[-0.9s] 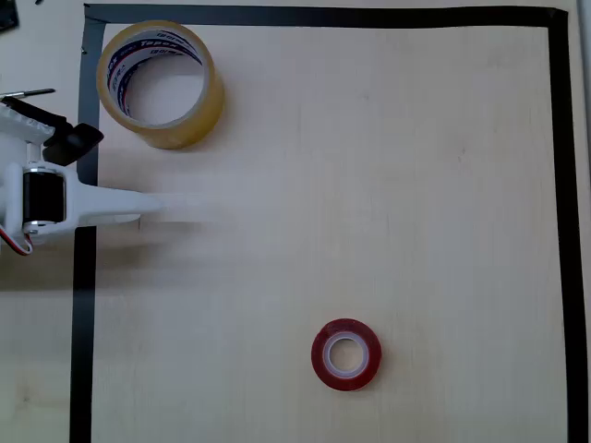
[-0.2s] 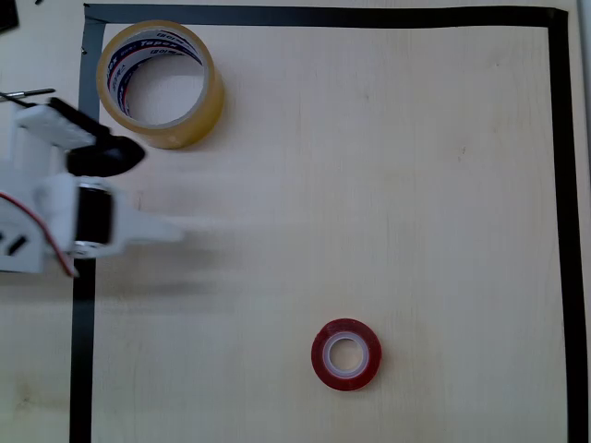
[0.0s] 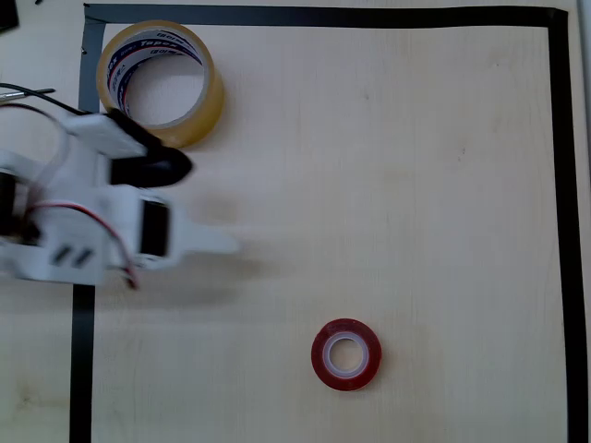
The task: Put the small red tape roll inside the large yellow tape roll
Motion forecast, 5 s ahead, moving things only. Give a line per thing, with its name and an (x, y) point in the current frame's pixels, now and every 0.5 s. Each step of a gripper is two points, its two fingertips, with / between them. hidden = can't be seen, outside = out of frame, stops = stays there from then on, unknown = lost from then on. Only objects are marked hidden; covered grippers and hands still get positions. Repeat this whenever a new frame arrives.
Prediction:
small red tape roll: (346, 354) (346, 354) (346, 354) (346, 354) (346, 354) (347, 359) (333, 329) (318, 298) (304, 268) (251, 202) (197, 136)
gripper: (198, 245)/(223, 246) (258, 286)/(296, 292) (297, 320)/(335, 330) (316, 344)/(357, 356) (306, 357)/(346, 370) (311, 351)/(351, 364) (287, 337)/(300, 340) (268, 325)/(278, 327) (267, 275)/(278, 275) (116, 128)/(125, 122) (110, 89)/(118, 81)

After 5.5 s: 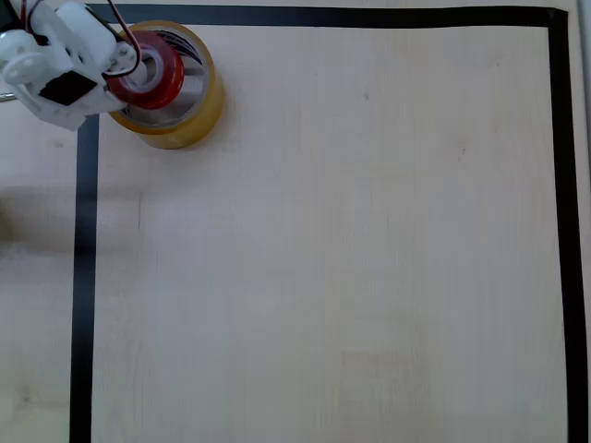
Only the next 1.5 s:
small red tape roll: (144, 70) (167, 82) stops
gripper: (125, 101)/(132, 93) (144, 108)/(170, 83) (130, 196)/(151, 184) (116, 231)/(119, 231)

